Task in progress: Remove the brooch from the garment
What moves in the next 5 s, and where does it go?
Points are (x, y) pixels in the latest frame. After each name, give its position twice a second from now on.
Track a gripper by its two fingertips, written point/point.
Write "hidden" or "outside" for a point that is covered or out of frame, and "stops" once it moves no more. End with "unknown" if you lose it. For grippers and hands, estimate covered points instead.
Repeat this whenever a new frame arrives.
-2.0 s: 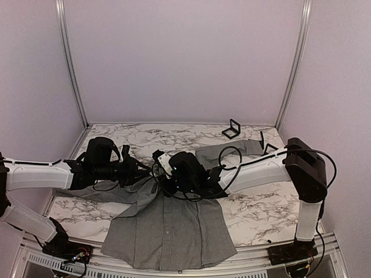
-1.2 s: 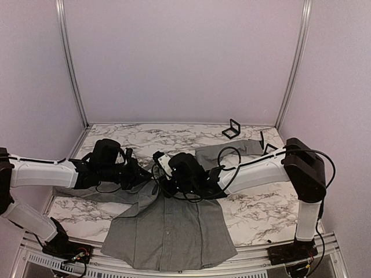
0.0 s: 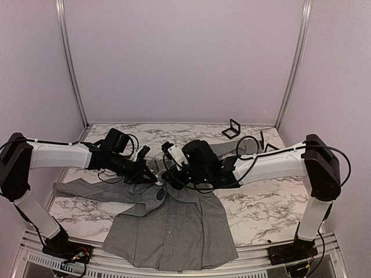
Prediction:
round orange brooch with white back: (159, 183) (161, 179) (161, 177) (162, 175) (162, 172) (162, 172) (162, 171) (161, 169) (155, 166) (154, 157) (160, 150)
round blue brooch: (161, 195) (161, 193) (161, 192) (160, 190) (160, 188) (160, 187) (160, 186) (161, 186) (160, 190) (163, 195) (163, 195)
robot's left gripper: (156, 181)/(156, 181) (158, 177)/(159, 177) (159, 176)/(159, 175) (159, 172)/(160, 172) (159, 170)/(159, 170) (160, 170)/(160, 170) (160, 169)/(160, 169) (159, 168)/(159, 168) (152, 166)/(152, 166) (151, 159)/(151, 159) (158, 150)/(158, 150)
robot's right gripper: (162, 176)/(171, 170) (161, 178)/(170, 173) (161, 176)/(169, 175) (163, 173)/(170, 174) (164, 168)/(171, 170) (163, 167)/(168, 169) (163, 166)/(166, 166) (164, 166)/(167, 166) (165, 166)/(171, 166) (166, 166)/(174, 165) (167, 154)/(177, 153)

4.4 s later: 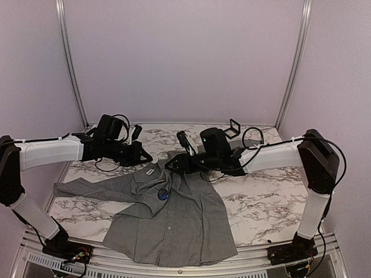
round orange brooch with white back: (153, 158) (159, 149) (166, 154) (173, 158) (175, 159) (176, 158) (176, 158) (176, 157) stops
robot's left gripper: (151, 160)/(151, 160) (156, 151)/(156, 151) (164, 151)/(165, 151) (169, 158)/(170, 158) (171, 160)/(171, 160) (172, 160)/(172, 160) (172, 159)/(172, 159) (173, 159)/(173, 159) (173, 157)/(173, 157) stops
robot's right gripper: (165, 167)/(173, 166) (167, 156)/(177, 155) (172, 141)/(181, 139) (174, 151)/(178, 147) (175, 156)/(176, 152) (175, 155)/(175, 153) (175, 155)/(175, 153) (174, 155)/(174, 154) (173, 153)/(173, 152) (172, 152)/(173, 150) (176, 148)/(180, 144)

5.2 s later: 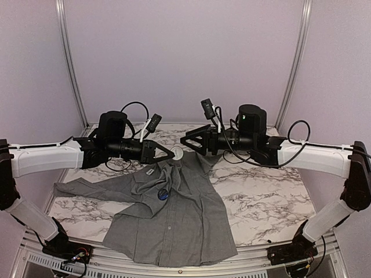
round orange brooch with white back: (177, 153) (171, 136) (170, 127) (168, 130) (174, 144) (176, 148) (177, 146) (176, 144) stops
robot's left gripper: (173, 155)/(173, 155) (167, 137)/(167, 137) (165, 131)/(166, 132) (164, 135)/(164, 135) (170, 147)/(170, 148) (173, 150)/(173, 151) (173, 149)/(173, 149) (173, 147)/(173, 147) (174, 145)/(174, 146) stops
robot's right gripper: (181, 140)/(187, 135) (197, 124)/(206, 125) (197, 124)/(206, 129) (182, 125)/(189, 130) (177, 130)/(182, 134) (176, 136)/(181, 140) (178, 137)/(182, 140) (181, 140)/(184, 143) (179, 145)/(181, 147) (180, 142)/(181, 144) (180, 142)/(180, 142)

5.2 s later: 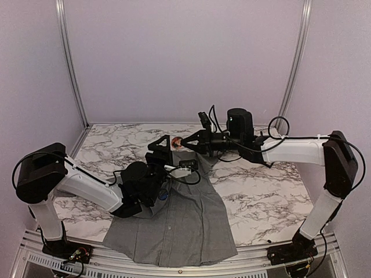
round orange brooch with white back: (177, 143) (194, 147) (232, 149) (252, 155) (265, 159) (266, 159) (268, 159) (271, 161) (274, 163) stops
black hinged display case: (270, 156) (270, 156) (270, 156) (270, 156) (270, 156) (270, 155) (271, 155) (273, 156) (276, 158) stops
robot's left gripper: (168, 137)/(171, 152) (142, 124)/(164, 143) (134, 128)/(159, 142) (132, 131)/(156, 142) (130, 131)/(154, 141) (130, 131)/(153, 142) (130, 131)/(153, 142) (131, 132)/(154, 142) (131, 132)/(154, 141) (130, 145)/(152, 148) (116, 164)/(136, 159)
robot's right gripper: (182, 142)/(182, 142) (197, 147)/(197, 147) (235, 148)/(235, 148) (266, 152)/(266, 152) (268, 159)/(268, 159) (269, 159)/(269, 159) (273, 160)/(273, 160) (278, 162)/(280, 166) (279, 159)/(285, 166) (254, 150)/(264, 155) (222, 139)/(235, 140)

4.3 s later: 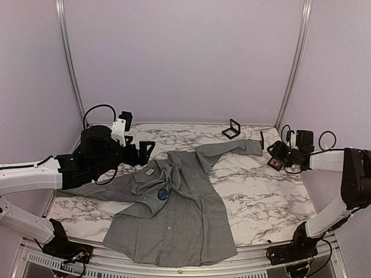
robot's left gripper: (132, 139)/(154, 144) (120, 160)/(140, 157) (112, 161)/(131, 154) (111, 161)/(130, 153) (112, 161)/(131, 154) (112, 161)/(130, 154) (116, 163)/(134, 156) (123, 168)/(140, 160) (115, 178)/(130, 166) (97, 176)/(112, 161) (97, 175)/(111, 160)
robot's right gripper: (267, 148)/(276, 155) (226, 142)/(238, 143) (227, 145)/(239, 145) (228, 143)/(240, 142) (232, 146)/(232, 146) (227, 135)/(227, 135) (229, 180)/(229, 180) (207, 160)/(218, 158) (158, 161)/(165, 152) (146, 186)/(150, 177) (150, 182)/(150, 182)

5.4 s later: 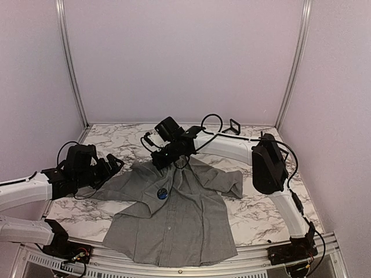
robot's left gripper: (108, 176)/(123, 163) (123, 173)/(135, 162) (128, 173)/(137, 162) (133, 179)/(141, 168) (139, 183)/(145, 173) (145, 185)/(148, 178) (148, 187)/(151, 181) (149, 185)/(151, 179) (149, 184)/(151, 178) (151, 183)/(153, 178) (151, 180)/(151, 180)
robot's right gripper: (154, 165)/(154, 165) (147, 160)/(149, 159) (151, 161)/(160, 155) (159, 171)/(164, 165) (158, 177)/(158, 177) (157, 175)/(157, 175) (157, 175)/(157, 175) (157, 175)/(157, 175) (158, 176)/(158, 176) (158, 176)/(158, 176) (159, 179)/(161, 178)

